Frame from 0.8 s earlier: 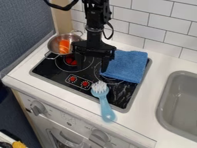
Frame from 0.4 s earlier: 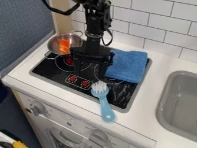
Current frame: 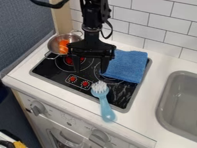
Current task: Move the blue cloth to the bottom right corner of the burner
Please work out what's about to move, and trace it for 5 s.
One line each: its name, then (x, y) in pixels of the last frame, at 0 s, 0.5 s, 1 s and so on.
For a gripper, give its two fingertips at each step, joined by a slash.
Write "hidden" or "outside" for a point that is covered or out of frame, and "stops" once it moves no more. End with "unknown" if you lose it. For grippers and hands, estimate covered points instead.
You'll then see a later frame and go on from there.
blue cloth: (126, 66) (126, 66) (125, 66) (125, 66) (126, 64) (126, 64) (129, 68) (134, 74) (139, 84) (138, 93) (136, 97)
black robot gripper: (77, 72)/(102, 74) (89, 81)/(115, 83) (100, 80)/(126, 82) (109, 67)/(132, 69) (110, 65)/(131, 66) (110, 65)/(131, 66) (114, 68)/(135, 70) (121, 75)/(143, 78) (125, 85)/(148, 90) (123, 94)/(147, 100) (121, 99)/(146, 105)

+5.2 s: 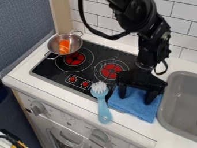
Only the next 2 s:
black robot gripper: (122, 98)/(147, 104) (120, 80)/(147, 84) (112, 65)/(140, 69) (96, 56)/(122, 61) (79, 47)/(103, 53)

